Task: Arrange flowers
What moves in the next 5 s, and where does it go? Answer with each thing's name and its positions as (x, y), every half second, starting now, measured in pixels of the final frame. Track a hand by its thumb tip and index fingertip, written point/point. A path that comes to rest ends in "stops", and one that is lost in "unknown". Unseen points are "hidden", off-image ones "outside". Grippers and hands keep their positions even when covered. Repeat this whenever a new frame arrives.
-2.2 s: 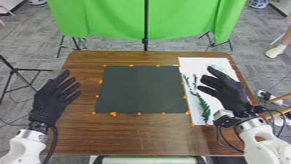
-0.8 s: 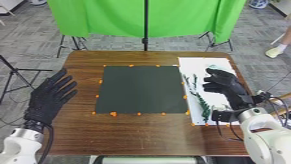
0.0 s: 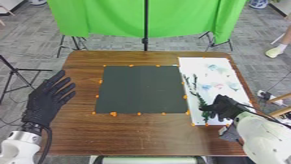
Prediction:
green leafy sprig: (204, 108) (203, 108) (202, 108) (203, 108) (203, 108) (203, 108) (203, 108) (206, 111) (185, 94) (157, 85) (131, 91)
left hand: (46, 81)/(64, 72) (46, 80)/(64, 71) (45, 79)/(64, 70) (45, 79)/(64, 70) (45, 79)/(63, 70) (45, 79)/(63, 69) (44, 79)/(63, 69) (43, 78)/(62, 68) (28, 77)/(47, 67) (20, 76)/(38, 67) (25, 76)/(44, 66)
right hand: (200, 108)/(214, 101) (199, 109)/(212, 101) (198, 110)/(210, 101) (199, 110)/(208, 102) (200, 111)/(206, 103) (200, 112)/(204, 105) (200, 113)/(200, 107) (202, 114)/(203, 108) (181, 93)/(181, 86) (153, 81)/(153, 75) (126, 91)/(128, 85)

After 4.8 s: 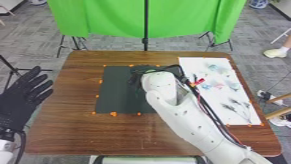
green leafy sprig: (135, 84) (124, 100) (122, 102) (118, 101) (114, 101) stops
left hand: (20, 77)/(39, 67) (32, 73)/(51, 64) (37, 76)/(56, 67) (41, 76)/(60, 67) (44, 76)/(63, 67) (45, 77)/(64, 67) (45, 77)/(64, 67) (35, 77)/(54, 67) (31, 82)/(50, 72) (35, 84)/(54, 74) (34, 85)/(53, 75)
right hand: (130, 83)/(132, 78) (121, 102)/(122, 96) (120, 104)/(121, 98) (117, 106)/(117, 99) (114, 107)/(114, 100) (114, 107)/(114, 99) (113, 107)/(115, 97) (112, 76)/(117, 65) (197, 58)/(207, 44) (232, 95)/(247, 87) (240, 113)/(253, 103)

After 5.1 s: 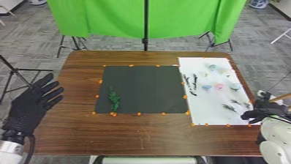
branched twig with yellow-green buds: (238, 110) (240, 109) (238, 106) (222, 93) (206, 81) (189, 80) (170, 87) (152, 95) (142, 98) (139, 98) (139, 98)
left hand: (34, 85)/(52, 75) (37, 85)/(56, 75) (40, 85)/(59, 75) (40, 85)/(59, 76) (41, 86)/(59, 76) (43, 86)/(61, 77) (46, 87)/(65, 78) (49, 88)/(68, 78) (51, 87)/(70, 78) stops
right hand: (242, 117)/(254, 106) (241, 115)/(250, 106) (238, 111)/(243, 105) (223, 99)/(228, 93) (208, 88)/(213, 82) (191, 87)/(195, 81) (172, 94)/(174, 87) (153, 101)/(153, 94) (143, 103)/(142, 96) (140, 104)/(139, 96) (139, 90)/(143, 81)

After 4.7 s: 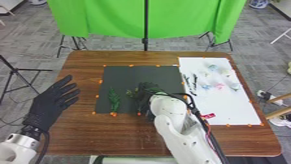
dark forked sprig: (191, 84) (191, 84) (191, 84) (191, 84) (191, 84) (191, 84) (192, 84) (191, 85) (191, 84) (183, 81) (172, 89)
left hand: (53, 85)/(71, 76) (50, 87)/(69, 77) (48, 87)/(67, 77) stops
right hand: (139, 104)/(138, 96) (140, 81)/(146, 71) (161, 81)/(170, 70) (183, 81)/(194, 70) (185, 82)/(195, 72) (184, 84)/(191, 75) (187, 86)/(189, 78) (185, 86)/(188, 80) (186, 86)/(190, 81) (179, 83)/(181, 76) (168, 91)/(171, 84)

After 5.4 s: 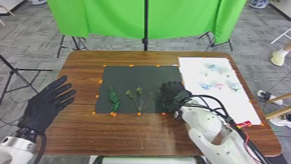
light blue flower: (206, 87) (206, 87) (206, 87) (206, 87) (206, 87) (206, 87) (206, 87) (206, 87) (206, 87) (206, 87) (198, 83)
left hand: (48, 86)/(66, 77) (47, 87)/(66, 78) (47, 87)/(66, 78) (47, 88)/(66, 79) (47, 88)/(66, 79) (47, 88)/(65, 79) (47, 88)/(65, 79) (47, 88)/(65, 79) (47, 88)/(65, 78) (46, 88)/(64, 78) (41, 86)/(60, 77)
right hand: (160, 100)/(161, 92) (158, 101)/(159, 94) (158, 102)/(163, 92) (162, 103)/(167, 91) (166, 104)/(172, 90) (165, 106)/(170, 94) (161, 108)/(165, 96) (184, 95)/(188, 83) (203, 87)/(206, 74) (204, 93)/(206, 81) (195, 88)/(198, 78)

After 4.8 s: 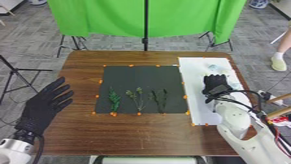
light blue flower: (206, 87) (186, 77) (135, 72) hidden hidden (105, 98) hidden (107, 99) stops
pink flower: hidden (219, 87) (219, 87) (219, 87) (219, 87) (219, 87) (219, 87) (219, 87) (219, 87) (207, 83) (192, 78)
left hand: (45, 88)/(64, 78) (35, 84)/(54, 74) (31, 83)/(50, 73) (33, 81)/(52, 71) (35, 78)/(54, 68) (36, 77)/(55, 67) (36, 77)/(55, 67) (32, 81)/(50, 72) (28, 84)/(46, 75) stops
right hand: (203, 92)/(205, 82) (184, 81)/(186, 72) (135, 77)/(134, 68) (105, 93)/(100, 85) (101, 97)/(96, 89) (104, 99)/(98, 90) (105, 99)/(99, 89) (127, 79)/(122, 63) (193, 77)/(194, 63) (200, 78)/(201, 66) (188, 78)/(189, 67)

